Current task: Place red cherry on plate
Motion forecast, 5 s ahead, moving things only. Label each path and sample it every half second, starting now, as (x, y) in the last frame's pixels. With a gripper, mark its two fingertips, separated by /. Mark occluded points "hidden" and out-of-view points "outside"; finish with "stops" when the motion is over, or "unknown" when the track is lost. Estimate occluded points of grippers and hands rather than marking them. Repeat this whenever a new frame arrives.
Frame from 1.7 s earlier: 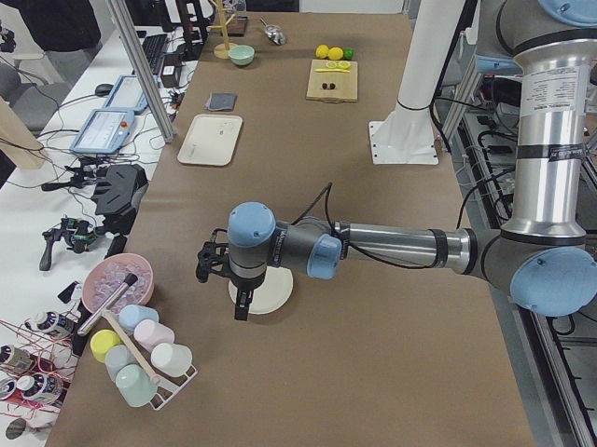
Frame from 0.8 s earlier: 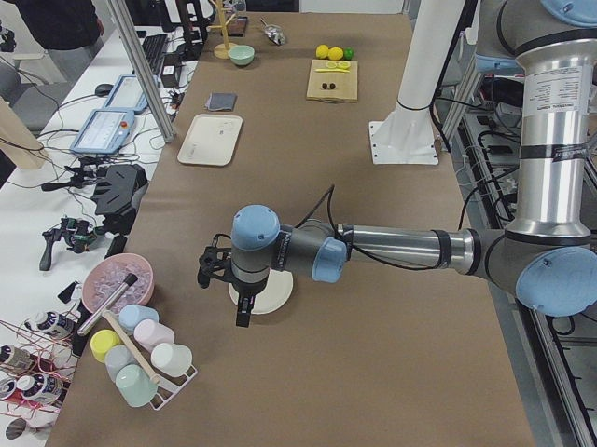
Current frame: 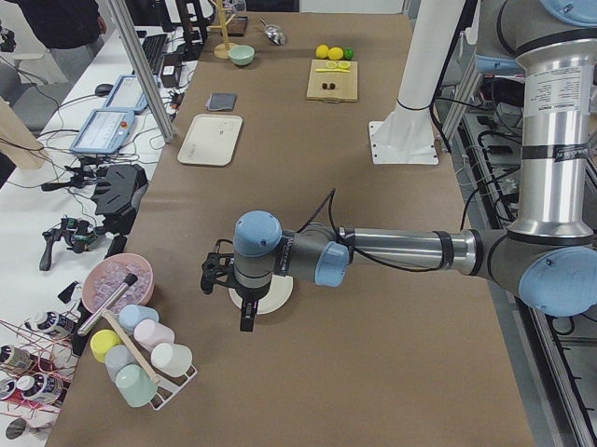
round cream plate: (261, 288) (261, 288) (261, 288) (261, 288) (261, 287) (261, 284) (261, 282) (253, 258) (243, 227) (233, 196) (256, 155)
left gripper: (246, 331)/(247, 325) (247, 331)/(248, 326) (247, 332)/(248, 326) (242, 329)/(244, 323) (238, 323)/(240, 317) (246, 323)/(248, 317) (255, 323)/(256, 317) (249, 297)/(250, 290) (239, 262)/(240, 257) (229, 228)/(230, 223) (260, 176)/(261, 171)

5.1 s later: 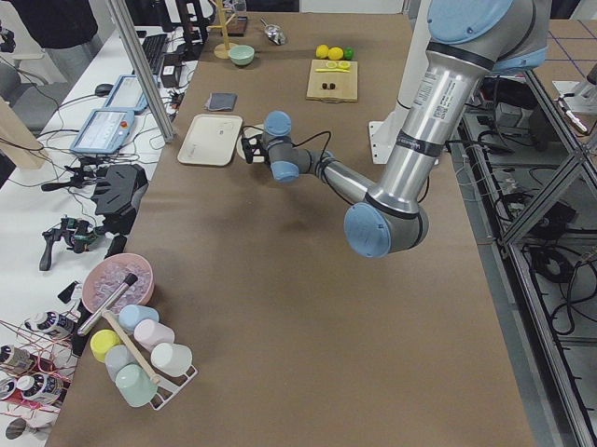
round cream plate: (260, 147) (280, 141) (289, 138) stops
dark red cherry: (325, 86) (325, 86) (325, 86) (325, 86) (325, 86) (325, 86) (325, 86) (325, 86) (323, 85) (318, 81) (308, 96)
dark red cherry: (332, 86) (332, 86) (332, 86) (332, 86) (332, 86) (332, 86) (332, 86) (332, 86) (330, 85) (325, 83) (316, 99)
left gripper: (267, 166)/(267, 161) (290, 162)/(290, 157) (292, 165)/(292, 160) (278, 172)/(279, 168) (264, 180)/(265, 176) (256, 185)/(258, 181) (256, 186)/(258, 182) (256, 187)/(258, 184) (254, 190)/(256, 186) (250, 194)/(252, 190) (238, 215)/(240, 211)
right gripper: outside outside outside outside outside (307, 69)/(307, 67) (314, 76)/(314, 73) (321, 83)/(321, 80) (324, 86)/(324, 84) (318, 83)/(318, 80) (308, 98)/(308, 95)

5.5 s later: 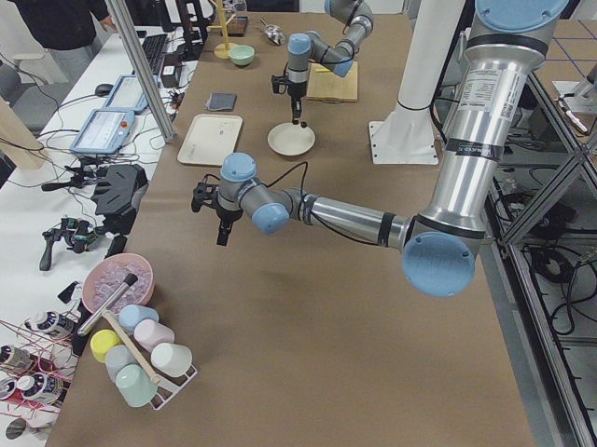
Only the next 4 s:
dark red cherry: (296, 122) (296, 131) (297, 141) stops
dark red cherry: (304, 124) (305, 132) (305, 140) stops
left gripper: (221, 245)/(223, 240) (220, 252)/(222, 248) (219, 260)/(220, 255) (216, 279)/(217, 274) (211, 302)/(212, 297) (209, 319)/(211, 314) stops
right gripper: (296, 123)/(296, 119) (293, 127)/(293, 123) (290, 130)/(290, 127) (284, 103)/(284, 100) (276, 64)/(277, 62) outside outside outside outside

